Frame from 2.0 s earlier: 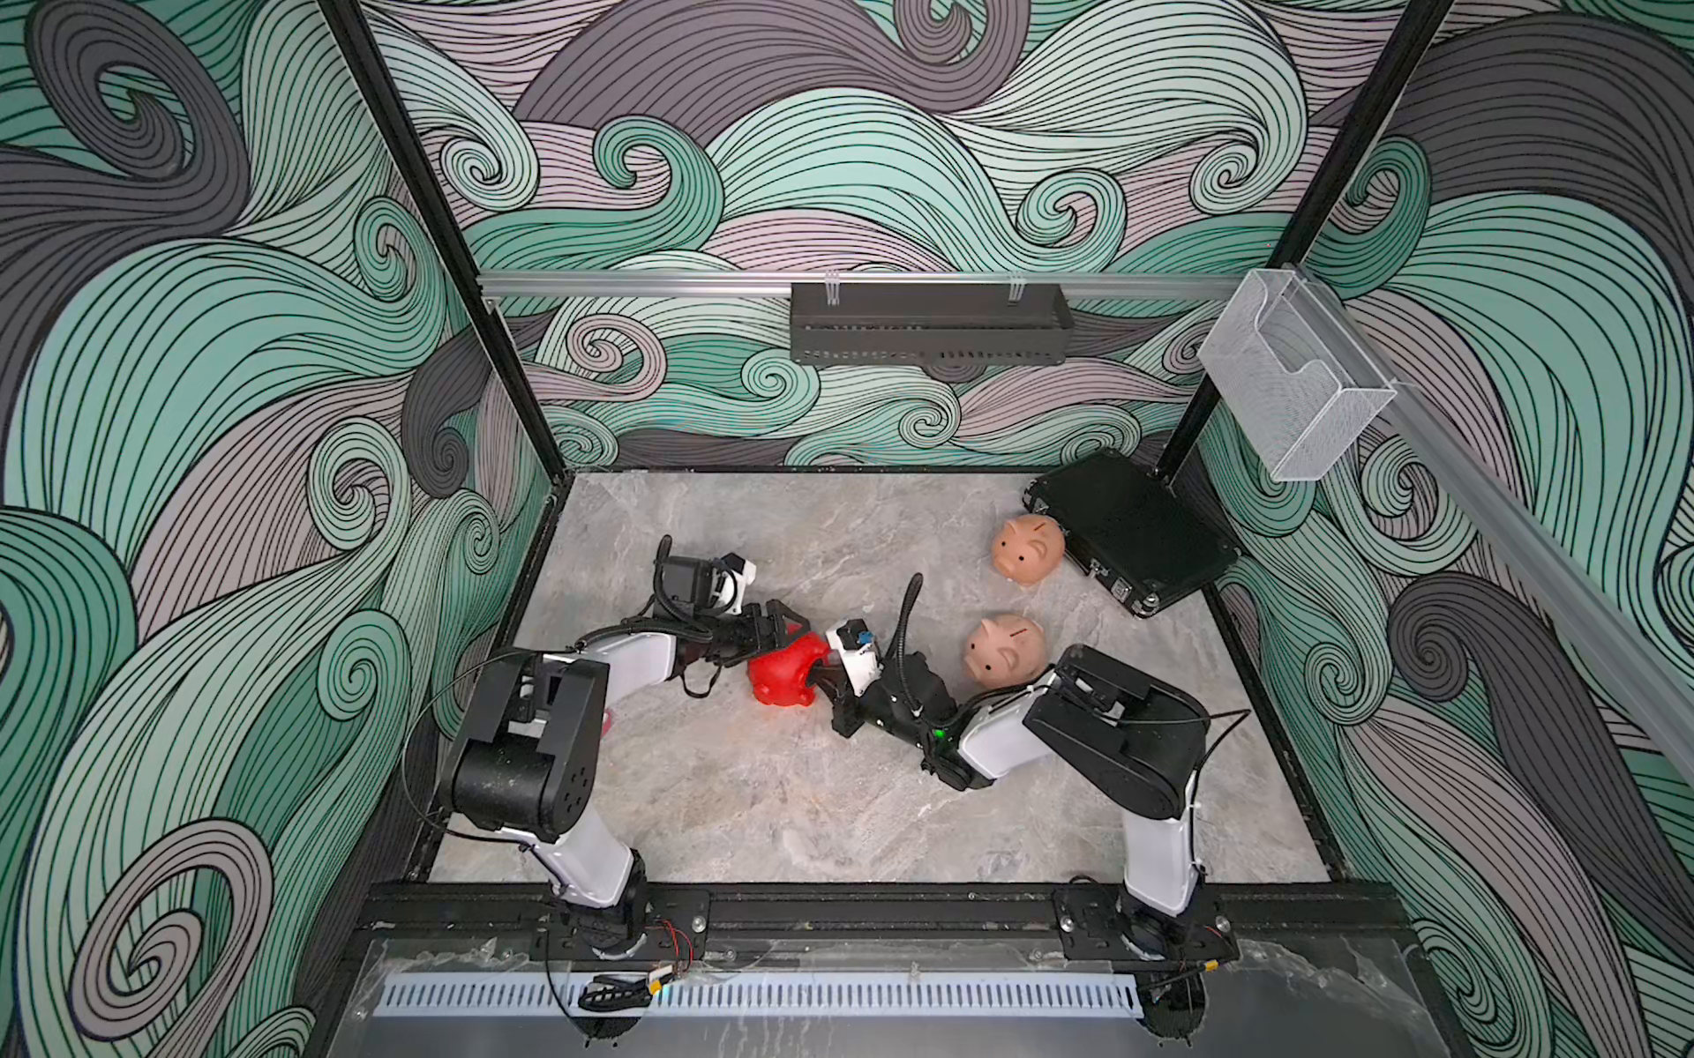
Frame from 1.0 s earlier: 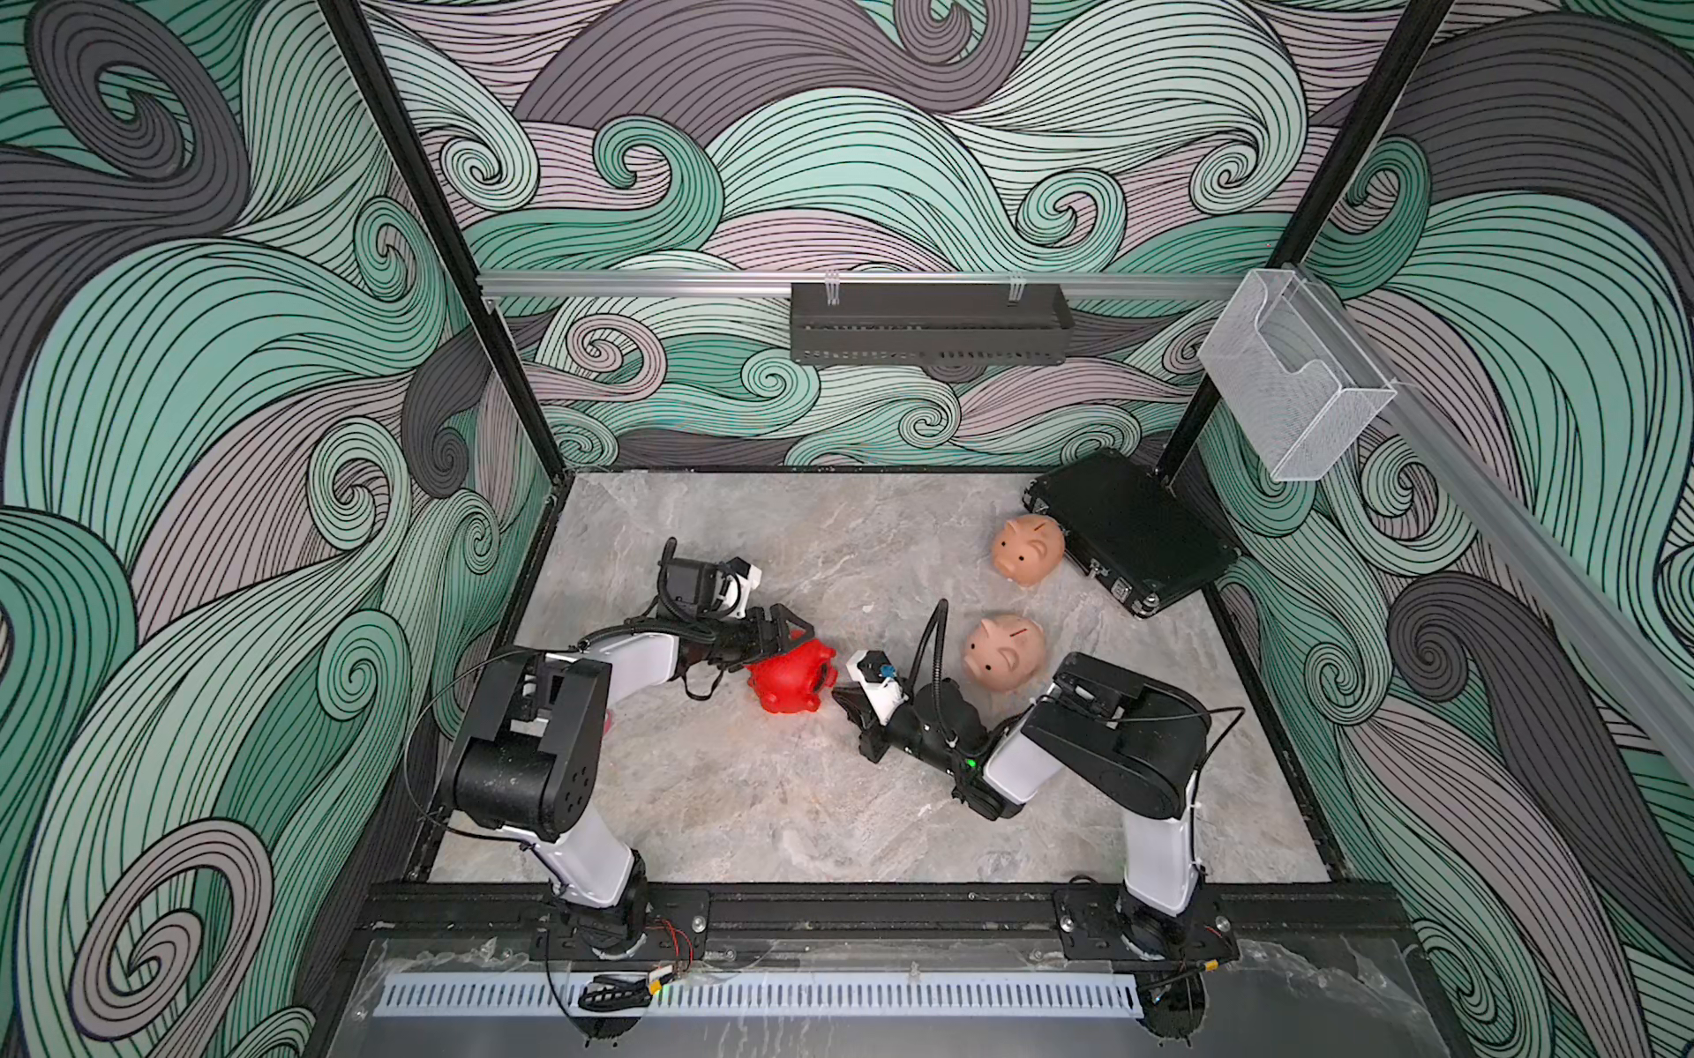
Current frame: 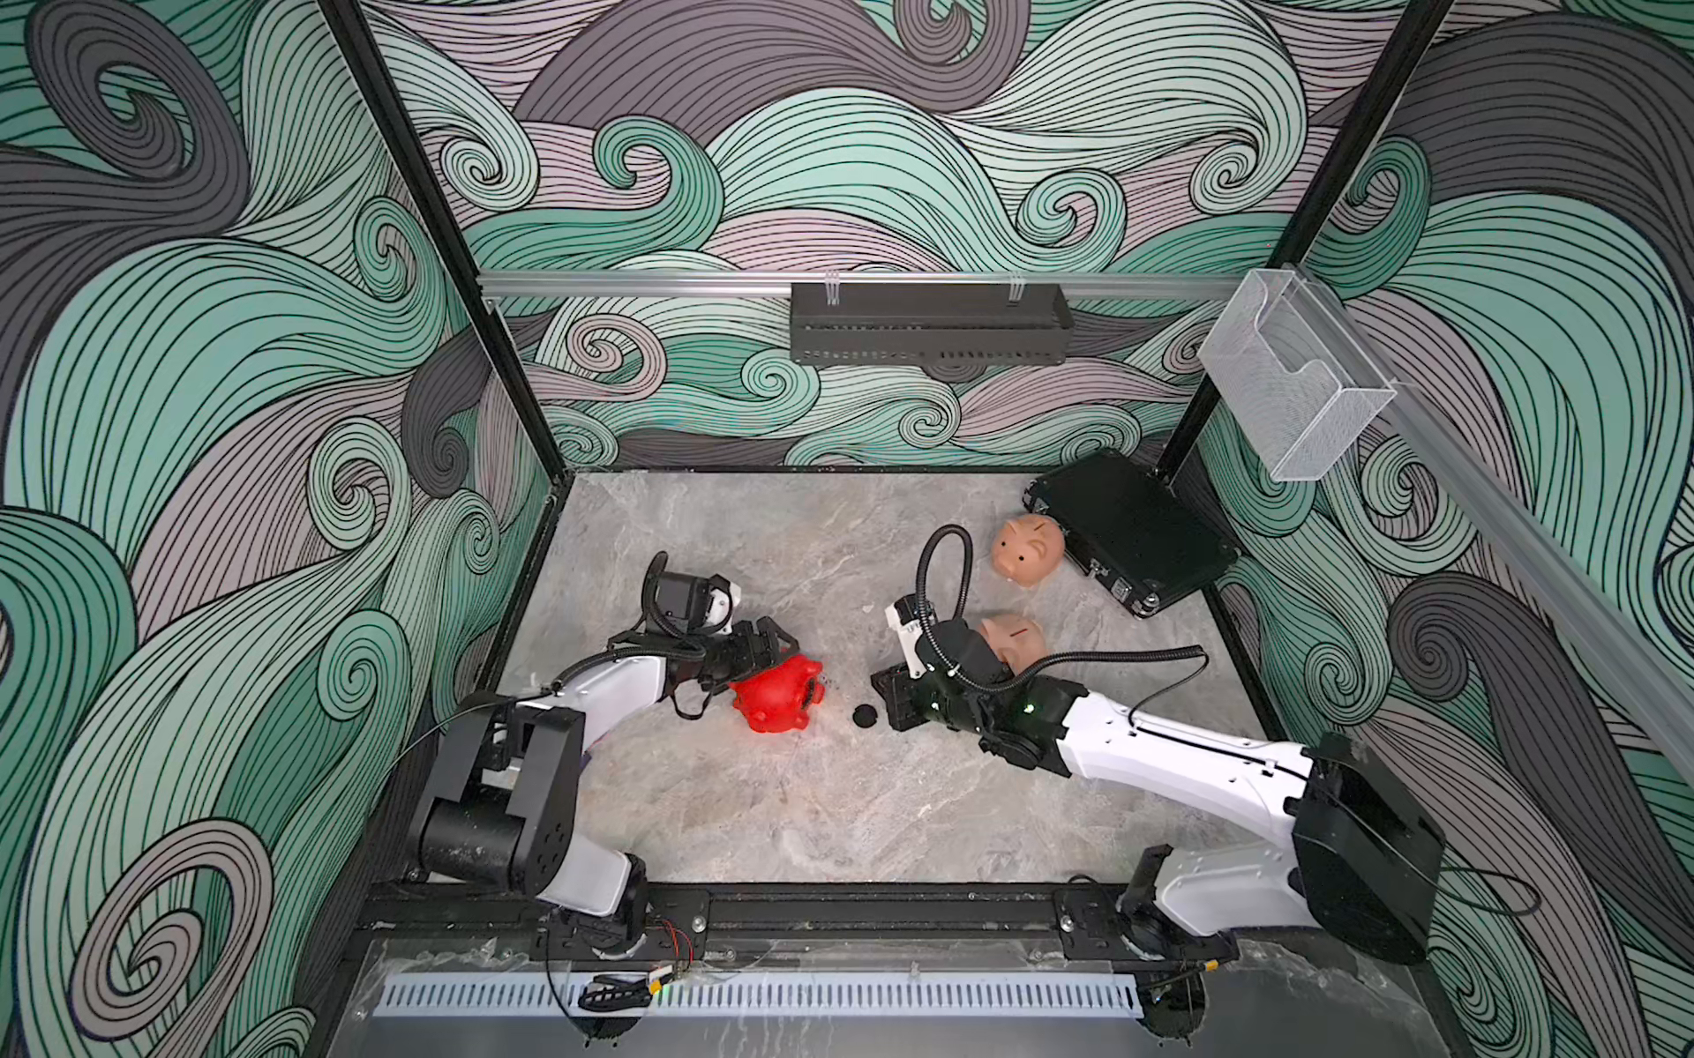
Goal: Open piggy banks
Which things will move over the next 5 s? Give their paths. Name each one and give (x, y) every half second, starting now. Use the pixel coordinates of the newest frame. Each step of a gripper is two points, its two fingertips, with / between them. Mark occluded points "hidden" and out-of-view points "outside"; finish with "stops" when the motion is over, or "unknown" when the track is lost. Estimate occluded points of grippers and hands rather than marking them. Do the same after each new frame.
robot's left gripper: (756, 668)/(797, 648) (746, 675)/(790, 650) (744, 691)/(777, 672) (747, 692)/(773, 676) (749, 689)/(773, 674) (744, 684)/(771, 667) (717, 703)/(761, 668) (734, 714)/(767, 672) (738, 710)/(765, 670) stops
robot's right gripper: (871, 680)/(879, 678) (837, 694)/(875, 696) (804, 700)/(851, 710) (779, 687)/(827, 697) (773, 685)/(820, 696) (774, 677)/(810, 693) (779, 670)/(811, 689) (782, 669)/(812, 690) stops

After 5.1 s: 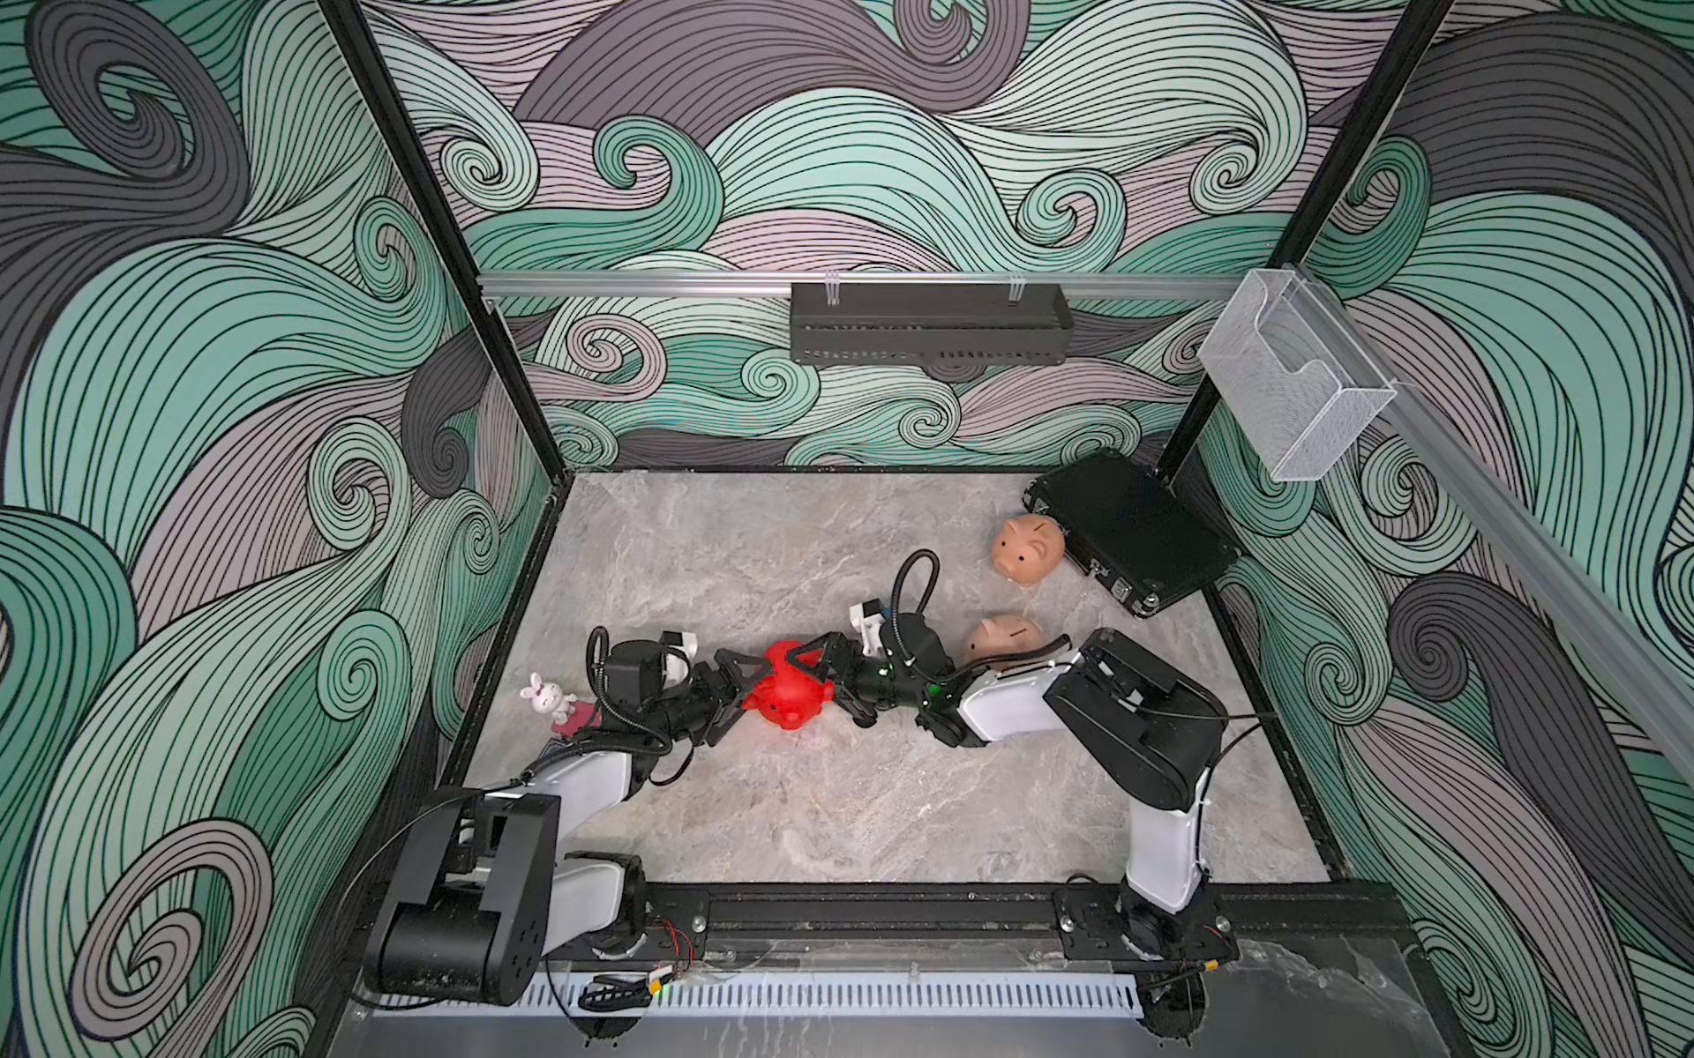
robot's left gripper: (747, 703)/(768, 665) (750, 708)/(773, 669) (750, 713)/(774, 677) (756, 716)/(777, 683) (761, 714)/(781, 685) (759, 715)/(780, 685) (743, 707)/(772, 677) (739, 690)/(786, 669) (733, 673)/(790, 672) (729, 672)/(797, 676) (720, 706)/(781, 705)
robot's right gripper: (790, 658)/(816, 684) (792, 654)/(816, 682) (792, 654)/(817, 682) (792, 654)/(817, 682) (792, 654)/(817, 682) (799, 655)/(830, 685) (842, 658)/(892, 667) (880, 662)/(937, 658) (899, 678)/(957, 673) (905, 675)/(964, 671) (895, 682)/(946, 666)

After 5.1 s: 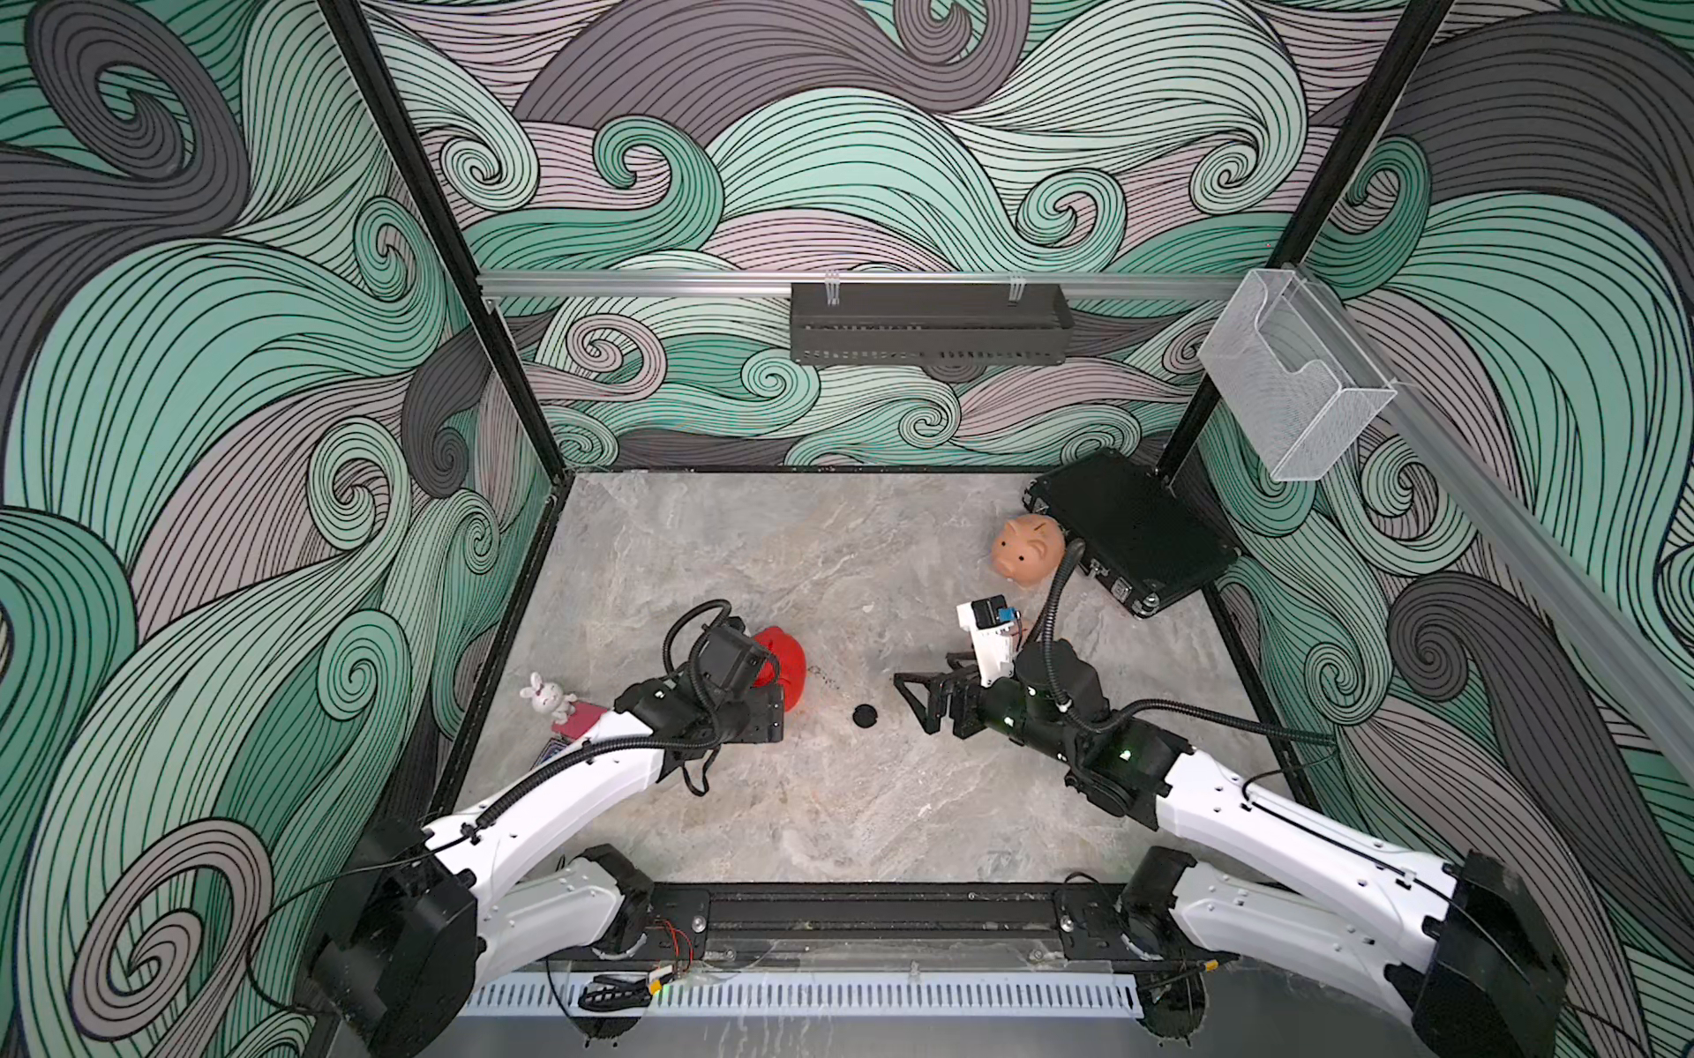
red piggy bank: (770, 669) (770, 659) (781, 624) (770, 582) (754, 553) stops
robot's left gripper: (724, 709)/(780, 708) (742, 701)/(790, 698) (750, 663)/(797, 659) (740, 630)/(785, 622) (731, 591)/(774, 583) (737, 590)/(782, 581) (714, 641)/(768, 625) (730, 710)/(775, 690) (747, 720)/(789, 699) stops
robot's right gripper: (896, 678)/(945, 660) (899, 673)/(947, 651) (906, 676)/(956, 655) (910, 678)/(962, 657) (911, 681)/(963, 660) (917, 682)/(968, 662) (907, 690)/(951, 674) (865, 716)/(892, 702) (861, 718)/(873, 712) stops

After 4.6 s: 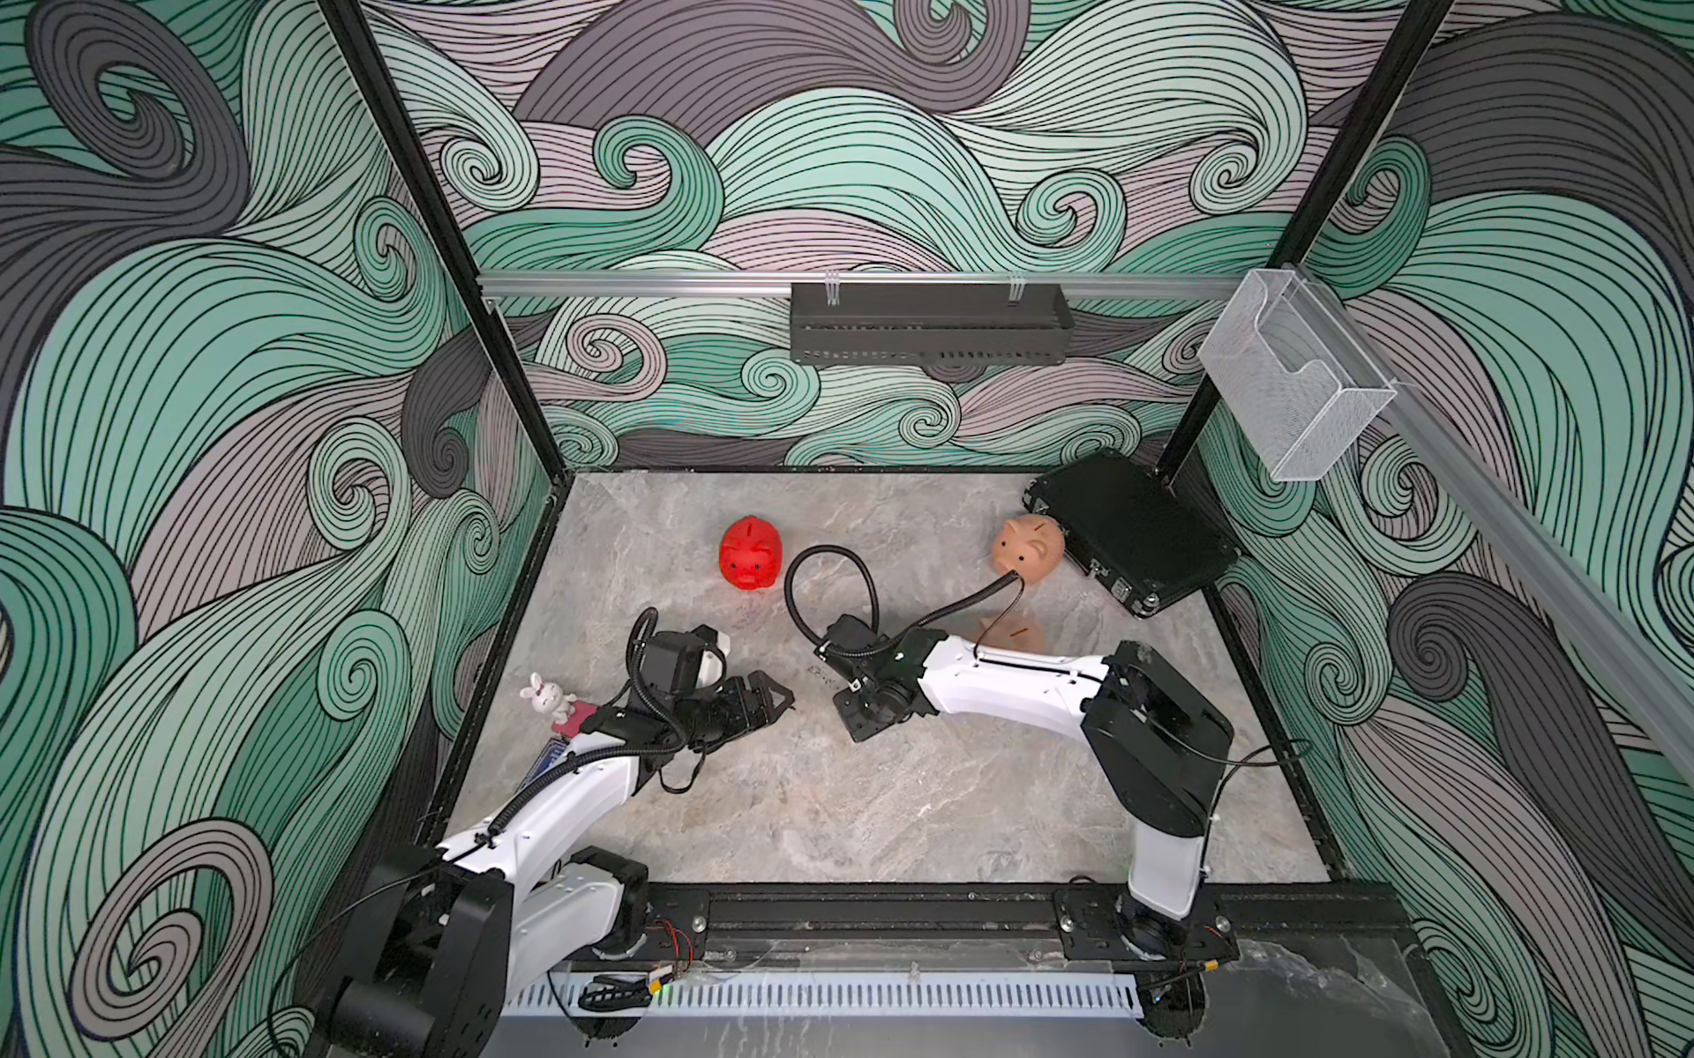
robot's left gripper: (750, 718)/(792, 697) (748, 717)/(791, 697) (741, 727)/(790, 705) (736, 719)/(786, 697) (707, 689)/(759, 663) (725, 680)/(774, 655) (766, 724)/(816, 707) (769, 724)/(818, 709) (767, 723)/(817, 707) (760, 722)/(811, 705) (734, 701)/(786, 679)
robot's right gripper: (860, 715)/(868, 711) (862, 717)/(870, 713) (863, 719)/(870, 715) (869, 717)/(870, 716) (840, 687)/(841, 686) (856, 682)/(859, 681) (877, 720)/(883, 717) (869, 719)/(875, 716) (872, 722)/(875, 721) (874, 723)/(876, 722) (850, 692)/(851, 692)

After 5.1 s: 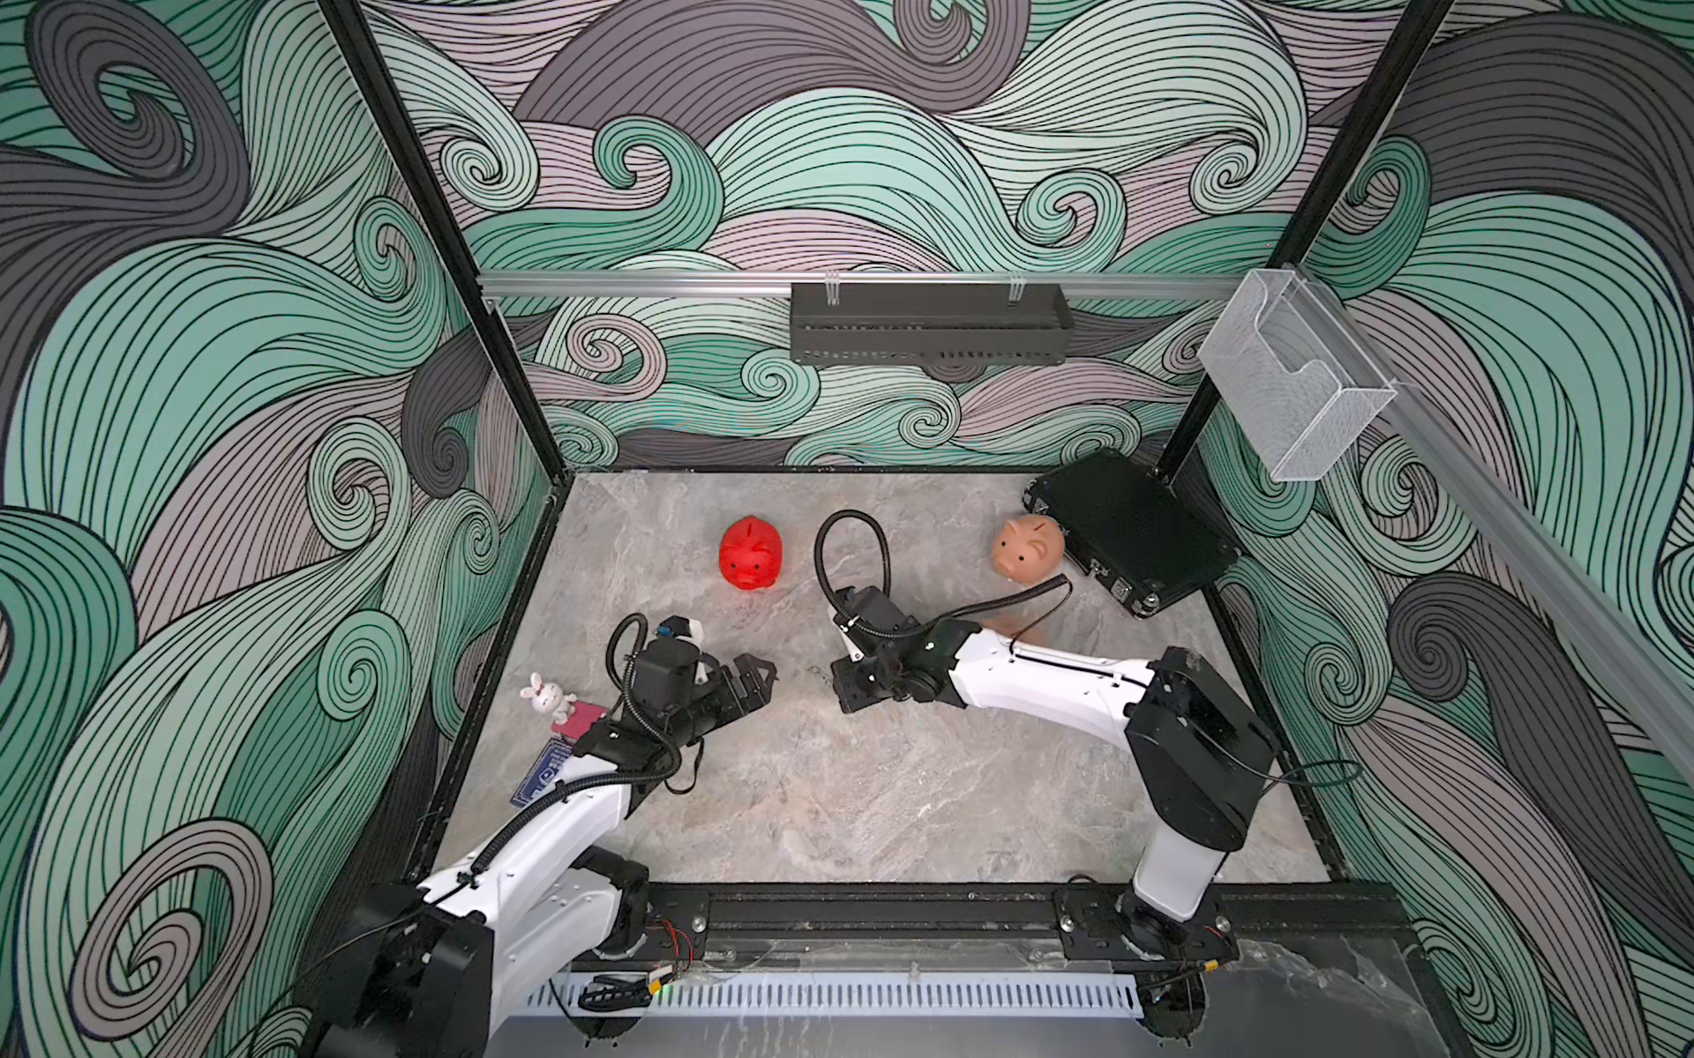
robot's left gripper: (722, 693)/(772, 668) (691, 651)/(732, 612) (687, 645)/(723, 605) (701, 655)/(734, 620) (701, 637)/(734, 604) (700, 634)/(733, 602) (697, 638)/(731, 606) (698, 658)/(736, 627) (762, 669)/(811, 652) (868, 645)/(919, 639) (915, 631)/(965, 632)
robot's right gripper: (842, 683)/(843, 682) (779, 628)/(780, 627) (796, 612)/(797, 611) (793, 592)/(794, 592) (792, 588)/(793, 588) (781, 590)/(782, 590) (758, 603)/(760, 603) (793, 613)/(794, 613) (896, 588)/(906, 588) (1021, 610)/(1044, 615) (1020, 619)/(1053, 643)

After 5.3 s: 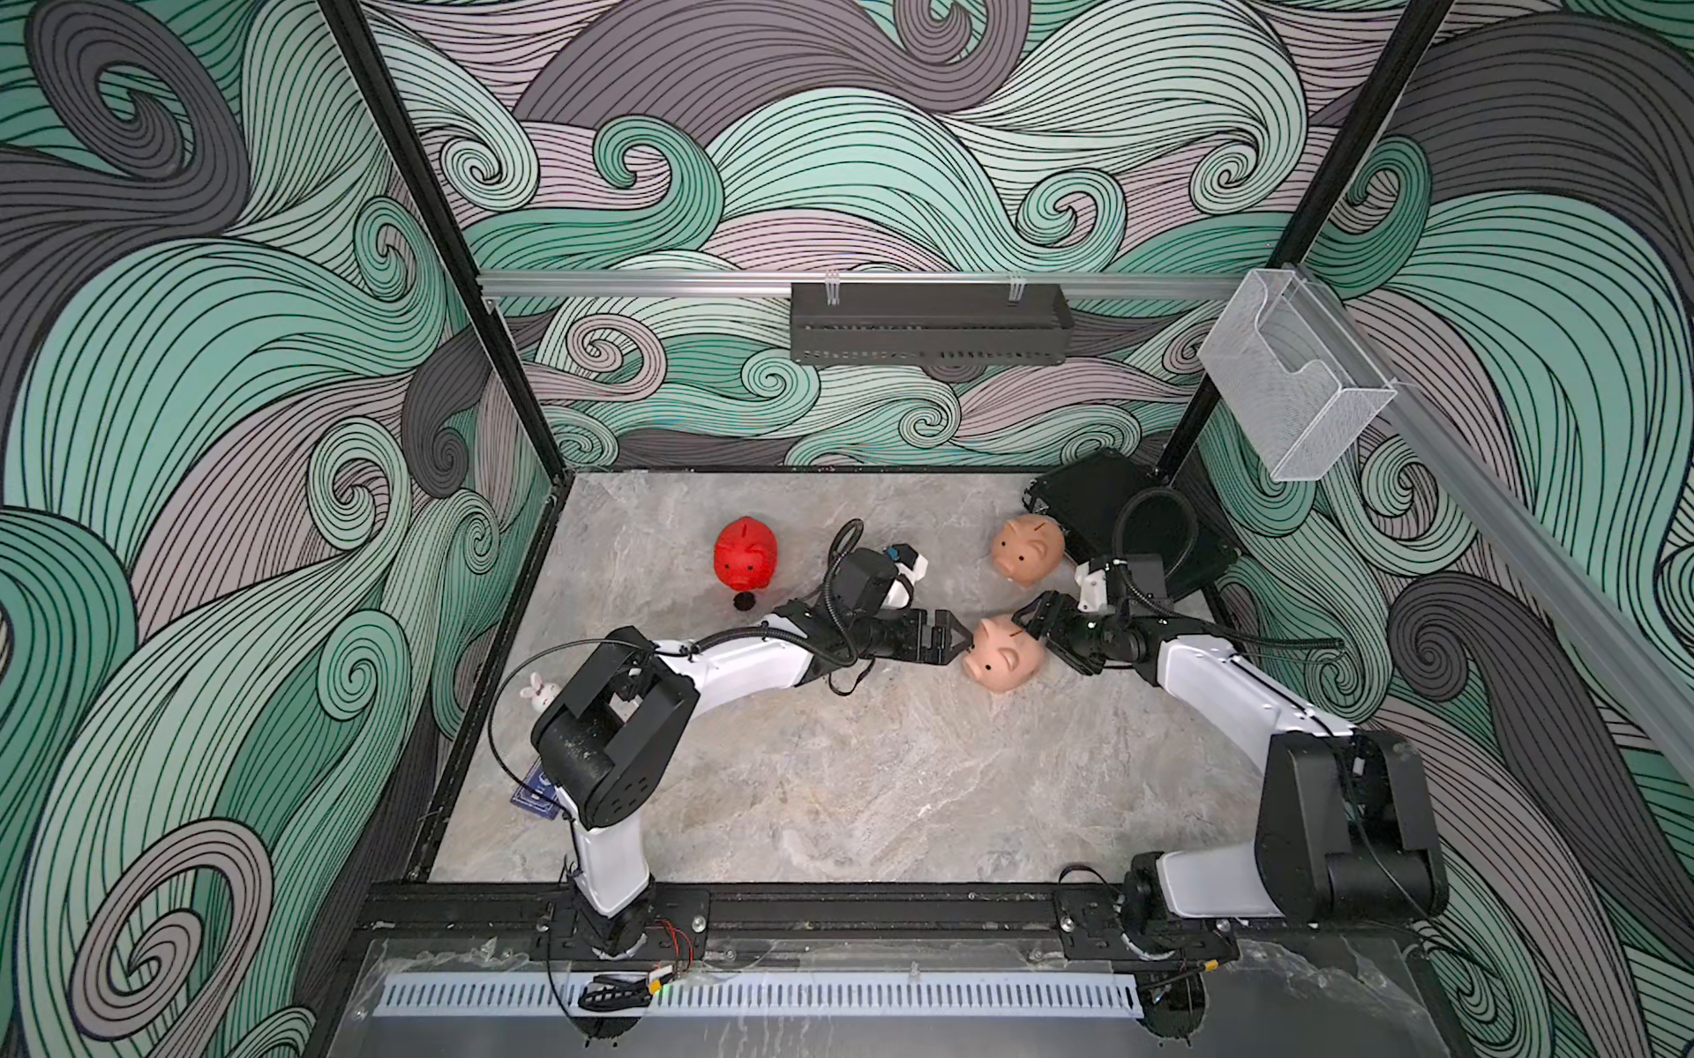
pink piggy bank: (1000, 653) (961, 669) (900, 714) (899, 714) (888, 713) (863, 709) (866, 709) stops
robot's left gripper: (919, 635)/(969, 639) (862, 634)/(916, 639) (802, 670)/(860, 674) (835, 687)/(897, 692) (835, 696)/(902, 701) (820, 680)/(891, 688) (830, 694)/(901, 700) (832, 700)/(895, 703) (834, 700)/(893, 703) (836, 702)/(894, 704) (834, 697)/(885, 689)
robot's right gripper: (1013, 617)/(1044, 641) (963, 631)/(993, 646) (890, 659)/(923, 666) (970, 707)/(1000, 709) (917, 718)/(945, 722) (958, 691)/(998, 698) (994, 694)/(1040, 700) (995, 700)/(1042, 703) (994, 701)/(1041, 704) (977, 706)/(1026, 713) (937, 702)/(974, 704)

